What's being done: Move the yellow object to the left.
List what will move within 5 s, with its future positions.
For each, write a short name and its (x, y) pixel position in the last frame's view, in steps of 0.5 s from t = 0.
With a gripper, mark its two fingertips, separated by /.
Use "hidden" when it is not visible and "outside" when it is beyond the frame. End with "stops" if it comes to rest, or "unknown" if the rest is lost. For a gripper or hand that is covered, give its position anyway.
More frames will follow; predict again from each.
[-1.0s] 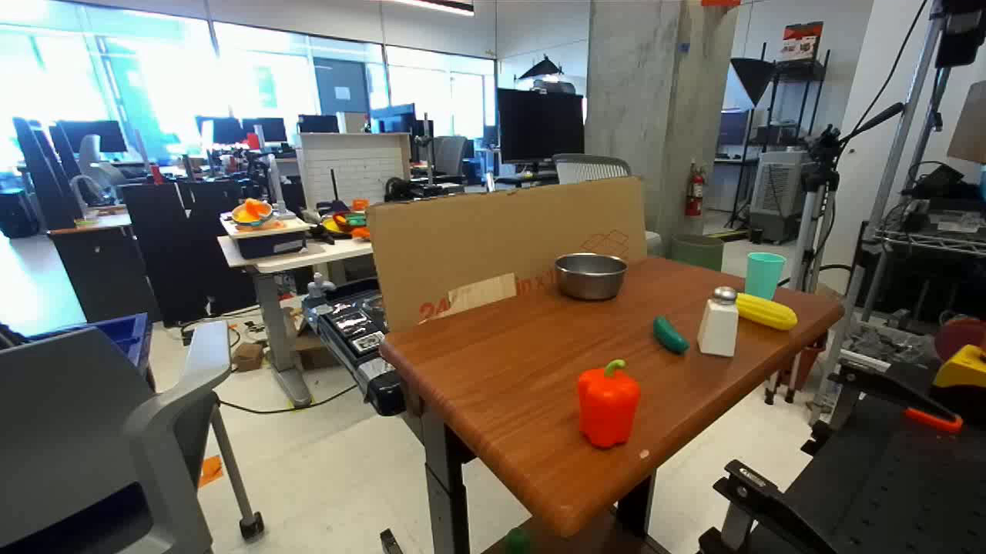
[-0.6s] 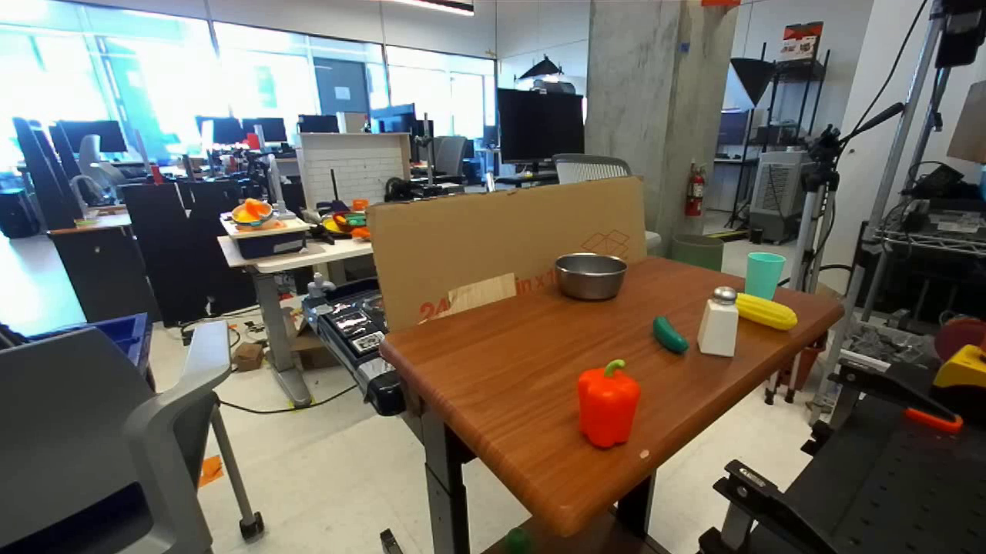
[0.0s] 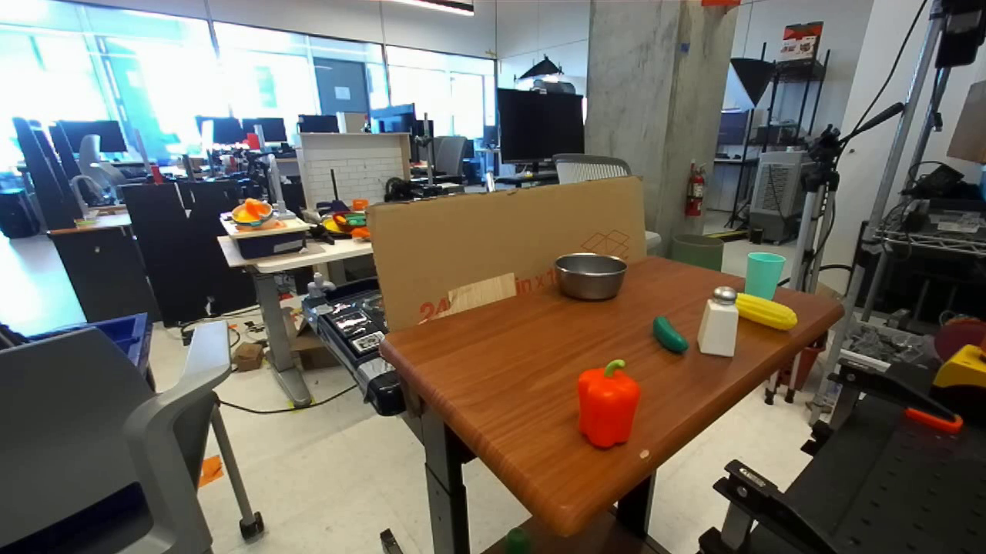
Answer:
yellow toy corn cob: (764, 311) (764, 311) (764, 311) (764, 311) (764, 311) (765, 311) (751, 299) (677, 257) (631, 274) (615, 317) (628, 358)
gripper: (967, 47)/(955, 65) (937, 77)/(918, 92) (847, 172)/(808, 189) (831, 257)/(789, 276) (809, 296)/(766, 315) (781, 315)/(749, 329) (757, 309)/(741, 316) (685, 268)/(669, 274) (608, 267)/(591, 274) (615, 332)/(599, 342) (630, 365)/(613, 379)

